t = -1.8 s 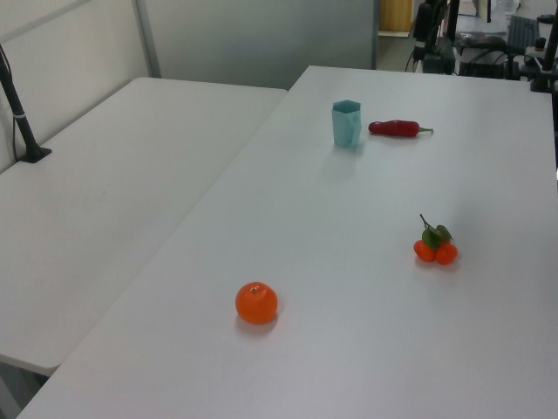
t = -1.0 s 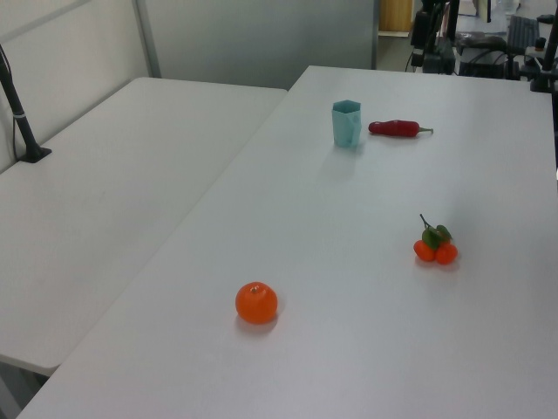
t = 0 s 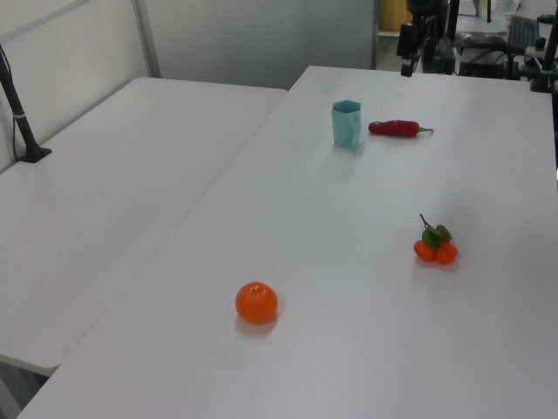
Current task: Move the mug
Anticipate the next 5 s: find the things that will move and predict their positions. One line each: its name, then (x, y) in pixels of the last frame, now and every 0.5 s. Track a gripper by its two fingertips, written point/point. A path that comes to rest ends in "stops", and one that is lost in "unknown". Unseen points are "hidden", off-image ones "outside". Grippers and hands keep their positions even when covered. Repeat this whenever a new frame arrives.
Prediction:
gripper: (426, 62)/(405, 75) (404, 75)/(370, 79) (385, 95)/(354, 95) (367, 118)/(346, 118) (369, 121)/(349, 122) (368, 124)/(348, 125) (368, 125)/(348, 127) (366, 128)/(347, 132) (359, 133)/(347, 136) stops

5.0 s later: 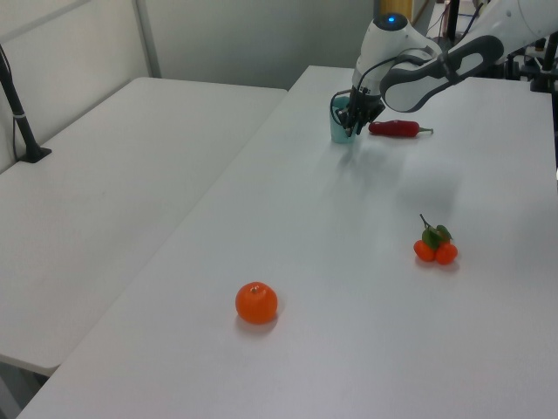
light teal mug: (344, 120) (342, 115) (336, 93) (335, 65) (356, 73) (389, 110) (412, 148) (416, 171) (418, 175) (422, 177) (422, 177)
gripper: (356, 133)/(349, 134) (355, 131)/(348, 133) (348, 108)/(341, 109) (348, 75)/(340, 77) (374, 76)/(369, 78) (419, 112)/(417, 116) (433, 147)/(433, 151) (441, 173)/(441, 178) (439, 173)/(439, 179) (447, 179)/(447, 189) (451, 150)/(450, 170)

